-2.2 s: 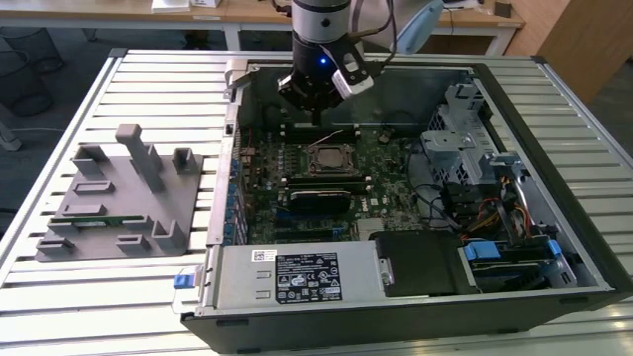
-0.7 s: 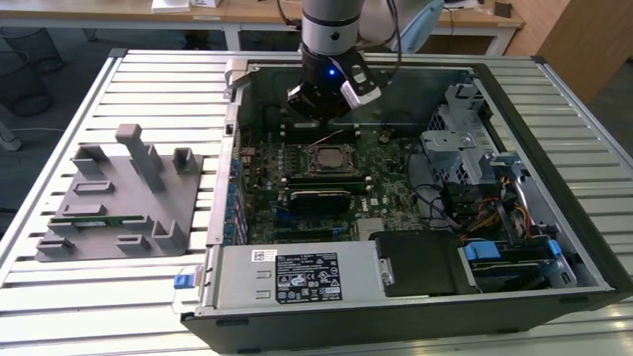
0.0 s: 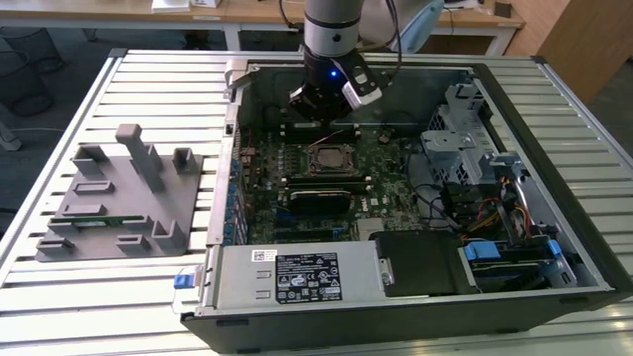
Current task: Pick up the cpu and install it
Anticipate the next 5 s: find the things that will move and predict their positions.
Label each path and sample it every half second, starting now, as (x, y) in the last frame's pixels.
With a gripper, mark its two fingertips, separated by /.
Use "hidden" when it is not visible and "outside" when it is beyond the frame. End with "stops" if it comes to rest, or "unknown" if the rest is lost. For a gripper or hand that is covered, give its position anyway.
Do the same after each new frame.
gripper: (323, 139)/(323, 139) (323, 139)/(323, 139) (324, 140)/(323, 140) (325, 141)/(325, 141) (327, 142)/(326, 142) (328, 143)/(328, 143) (330, 144)/(330, 144) stops

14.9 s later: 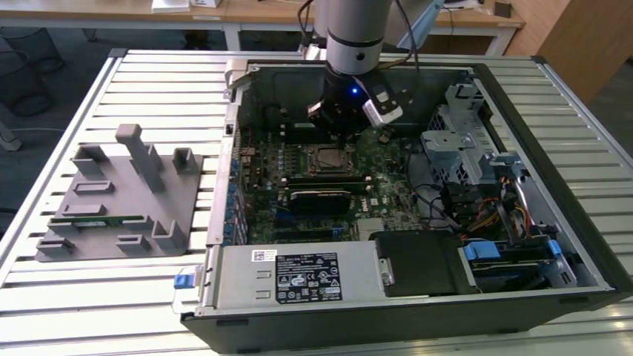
gripper: (339, 153)/(338, 153) (339, 153)/(339, 153) (340, 159)/(340, 159) (340, 160)/(340, 160) (341, 159)/(340, 159) (341, 160)/(341, 160) (342, 168)/(342, 168) (342, 172)/(342, 172) (334, 173)/(333, 173) (323, 174)/(322, 174) (321, 175)/(321, 175)

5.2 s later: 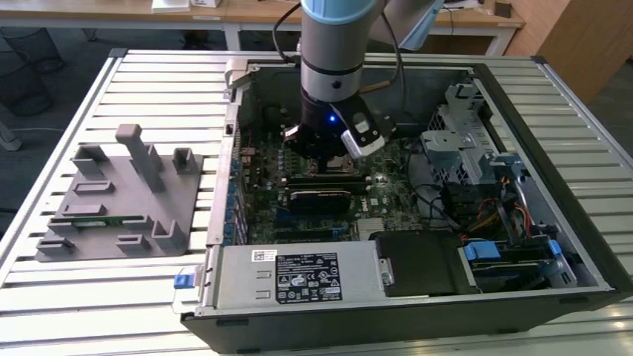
gripper: (321, 175)/(321, 175) (321, 175)/(321, 175) (320, 179)/(319, 179) (316, 177)/(316, 177) (315, 180)/(314, 180) (313, 181)/(312, 181) (312, 182)/(311, 182) stops

